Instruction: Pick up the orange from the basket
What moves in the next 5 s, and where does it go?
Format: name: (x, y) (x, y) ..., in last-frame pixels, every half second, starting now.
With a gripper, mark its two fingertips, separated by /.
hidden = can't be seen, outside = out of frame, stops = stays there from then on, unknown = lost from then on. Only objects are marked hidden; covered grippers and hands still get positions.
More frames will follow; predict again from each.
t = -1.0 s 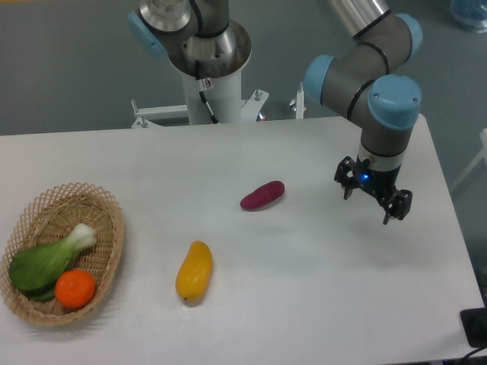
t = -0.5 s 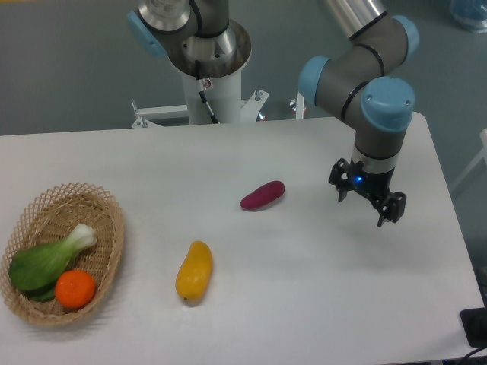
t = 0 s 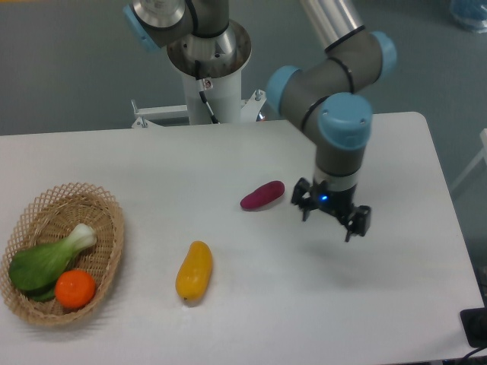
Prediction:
orange: (75, 289) (75, 289) (75, 289) (75, 289) (75, 289) (75, 289) (76, 289) (79, 289) (74, 282) (92, 273) (148, 266)
gripper: (349, 235)/(310, 217) (280, 259)/(238, 246) (202, 266)/(157, 257) (125, 266)/(77, 265) (100, 268)/(52, 281) (96, 270)/(49, 284) (96, 282)/(49, 296) (104, 283)/(59, 298) (92, 286)/(61, 295) (92, 268)/(60, 276) (178, 268)/(149, 271)

